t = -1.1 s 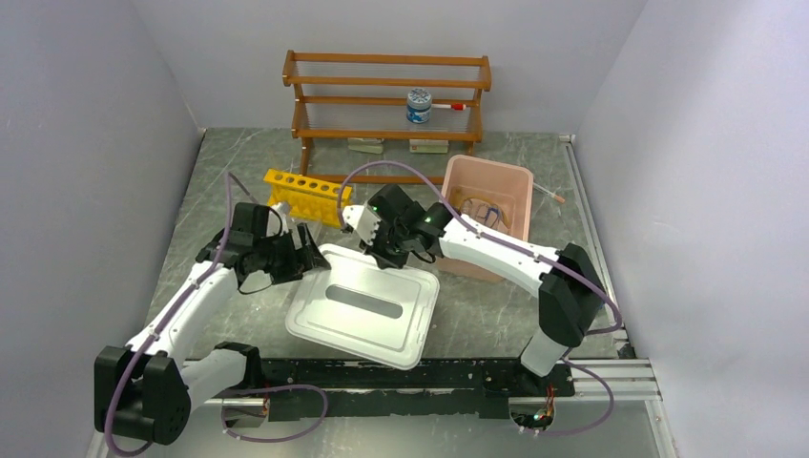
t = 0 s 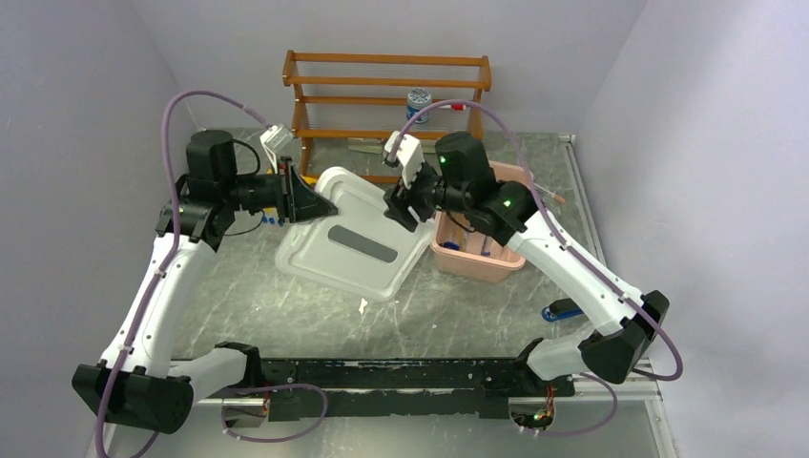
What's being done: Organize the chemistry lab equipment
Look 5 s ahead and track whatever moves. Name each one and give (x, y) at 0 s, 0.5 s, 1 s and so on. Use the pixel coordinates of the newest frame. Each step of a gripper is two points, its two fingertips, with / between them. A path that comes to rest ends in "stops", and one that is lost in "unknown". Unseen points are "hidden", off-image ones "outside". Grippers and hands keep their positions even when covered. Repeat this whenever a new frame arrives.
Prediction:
white plastic lid: (358, 235) (358, 219) (357, 208) (384, 204) (430, 198) (458, 196) (467, 199) (476, 201) (484, 205) (490, 207) (490, 207)
robot's left gripper: (335, 206)/(336, 208) (337, 194)/(337, 197) (340, 177)/(340, 181) (325, 137)/(342, 157) (309, 139)/(333, 149) (357, 174)/(377, 178) (391, 203)/(412, 202) (417, 212)/(439, 211) (433, 215)/(450, 214) (442, 215)/(451, 214) (449, 214)/(457, 214)
robot's right gripper: (385, 212)/(399, 188) (389, 204)/(403, 175) (398, 204)/(399, 202) (411, 214)/(413, 211) (459, 202)/(462, 202) (487, 199)/(490, 201) (498, 209)/(499, 212) (507, 212)/(508, 215) (515, 214)/(523, 224) (536, 209)/(551, 224) (529, 215)/(548, 227)

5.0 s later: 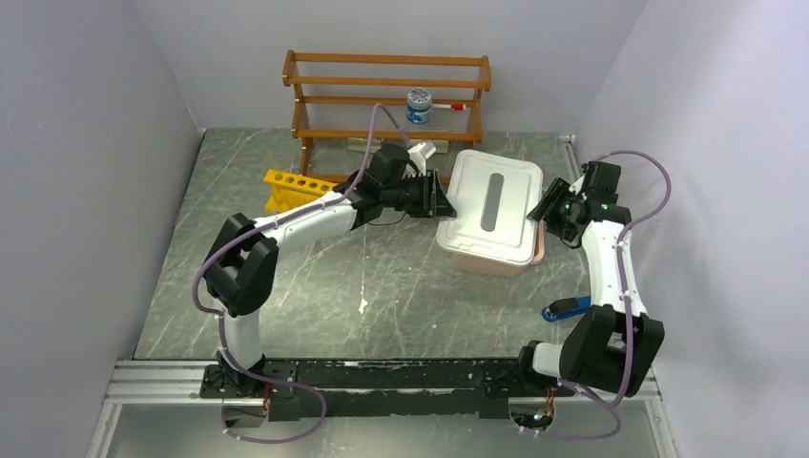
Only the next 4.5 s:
pink plastic bin: (498, 218) (497, 217) (497, 216) (496, 213) (480, 219) stops
robot's left gripper: (449, 215)/(457, 215) (443, 209)/(457, 210) (446, 221)/(464, 222) (452, 218)/(463, 219) (428, 220)/(446, 224) (385, 181)/(418, 191) (276, 207)/(317, 212) (227, 237)/(269, 238) (227, 241)/(270, 243) (236, 247)/(277, 250)
robot's right gripper: (530, 216)/(548, 228) (535, 212)/(546, 218) (534, 201)/(549, 210) (531, 197)/(538, 201) (516, 203)/(527, 208) (534, 195)/(560, 209) (550, 234)/(585, 261) (565, 236)/(605, 262) (558, 240)/(598, 265) (550, 243)/(589, 266)

